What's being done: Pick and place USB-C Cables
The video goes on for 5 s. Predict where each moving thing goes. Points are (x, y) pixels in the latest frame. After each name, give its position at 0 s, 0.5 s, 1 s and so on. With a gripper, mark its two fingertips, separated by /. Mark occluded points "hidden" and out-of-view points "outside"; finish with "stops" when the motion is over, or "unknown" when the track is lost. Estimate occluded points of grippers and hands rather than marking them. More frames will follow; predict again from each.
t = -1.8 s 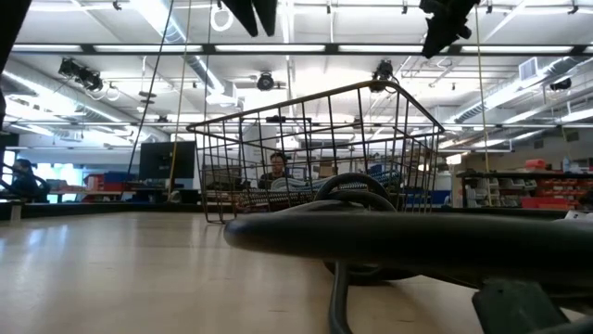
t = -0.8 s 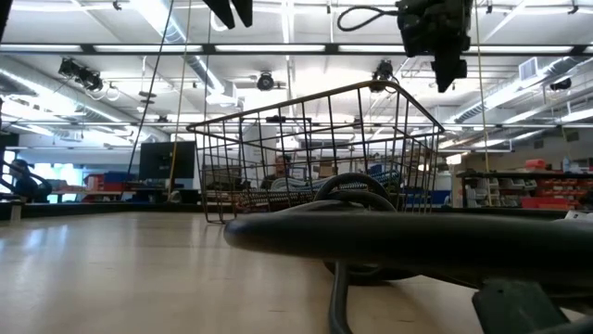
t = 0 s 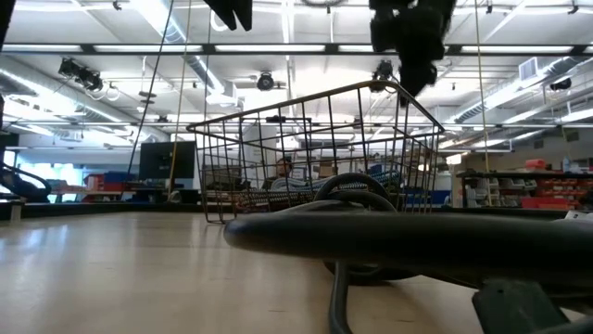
wire basket: (317, 156) (317, 156) (317, 156) (328, 158) (333, 166) (333, 171) stops
robot's right gripper: (400, 97)/(402, 105) (400, 127)/(402, 135) (404, 134)/(404, 141) (424, 164)/(422, 168) (412, 167)/(411, 168) (382, 136)/(381, 139) (373, 131)/(373, 135) (347, 110)/(350, 115) (342, 79)/(345, 85) (366, 43)/(369, 50) outside/(401, 1)

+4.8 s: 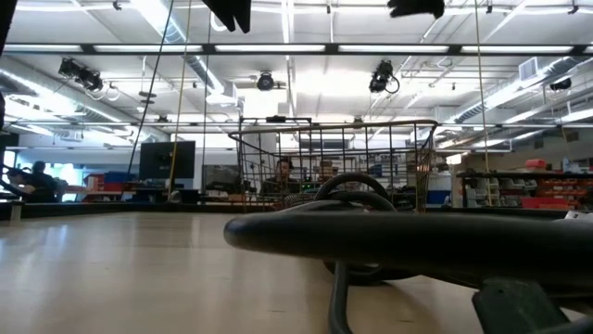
robot's right gripper: (387, 7)/(389, 16) outside outside outside/(457, 5) outside/(443, 18) (432, 4)/(430, 23) (431, 5)/(429, 24) (455, 0)/(451, 23) outside/(493, 18) outside/(545, 15) outside

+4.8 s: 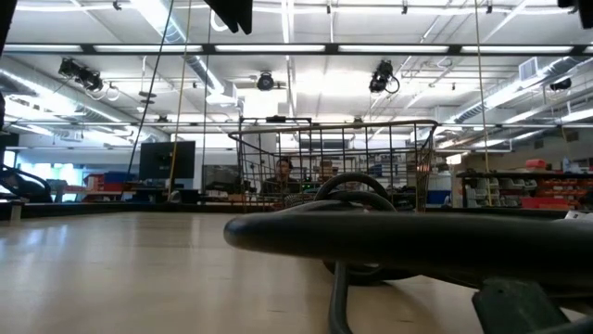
white coiled cable: (579, 225) (579, 225) (577, 224) (550, 196) (467, 61) (407, 51) (373, 130) (373, 203) stops
robot's left gripper: (236, 31)/(248, 33) (236, 33)/(248, 34) (236, 31)/(248, 31) (236, 31)/(248, 31) (236, 30)/(249, 31) (236, 30)/(248, 31) (236, 30)/(248, 31) (237, 30)/(249, 31) (233, 34)/(245, 32) (211, 1)/outside (248, 21)/outside
robot's right gripper: outside outside outside outside (514, 29)/(515, 30) (384, 39)/(385, 40) (382, 118)/(382, 120) (371, 92)/(371, 104) outside outside outside

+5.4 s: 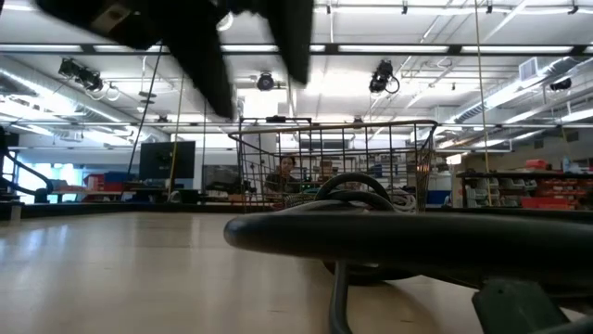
black bundled cable: (412, 250) (412, 250) (412, 250) hidden (298, 7) (302, 42) (305, 92) (305, 138) (306, 184) stops
robot's left gripper: (239, 96)/(303, 59) (314, 148)/(390, 111) (334, 245)/(418, 218) (386, 101)/(392, 98) outside (304, 44)/(304, 44) (297, 93)/(297, 93) (304, 125)/(303, 124) (325, 75)/(325, 72) outside outside
robot's right gripper: outside outside outside outside outside outside outside outside outside outside (391, 73)/(391, 73)

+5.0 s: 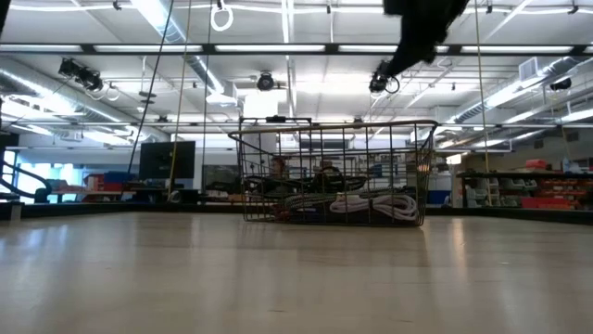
wire basket: (334, 173) (334, 173) (334, 173) (333, 172) (330, 172) (369, 163) (343, 165) (331, 165) stops
white coiled cable: (374, 206) (374, 206) (374, 206) (374, 206) (373, 208) (427, 210) (401, 210) (388, 209) stops
black bundled cable: (306, 184) (306, 184) (306, 184) (305, 183) (300, 180) (314, 176) (290, 174) (282, 177) stops
robot's right gripper: (391, 73)/(391, 73) (381, 138)/(382, 141) (379, 135)/(380, 138) (389, 163)/(389, 165) (385, 162)/(385, 162) (396, 156)/(396, 156) (372, 152)/(372, 153) (367, 152)/(366, 155) (346, 105)/(345, 109) outside outside

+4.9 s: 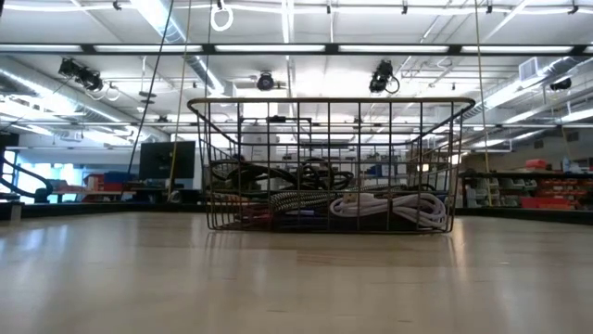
wire basket: (331, 165) (331, 165) (331, 165) (331, 165) (331, 165) (331, 165) (322, 165) (309, 165) stops
white coiled cable: (389, 208) (389, 208) (389, 208) (389, 208) (389, 208) (389, 208) (380, 208) (367, 208) stops
black bundled cable: (283, 177) (283, 177) (283, 177) (283, 177) (283, 177) (283, 177) (275, 177) (264, 177) stops
robot's left gripper: outside outside outside (170, 9)/outside outside outside outside outside outside outside outside
robot's right gripper: outside outside outside outside/(498, 8) (487, 79)/(479, 91) (463, 105)/(456, 117) (445, 114)/(439, 125) (431, 107)/(426, 118) (434, 67)/(427, 79) outside outside

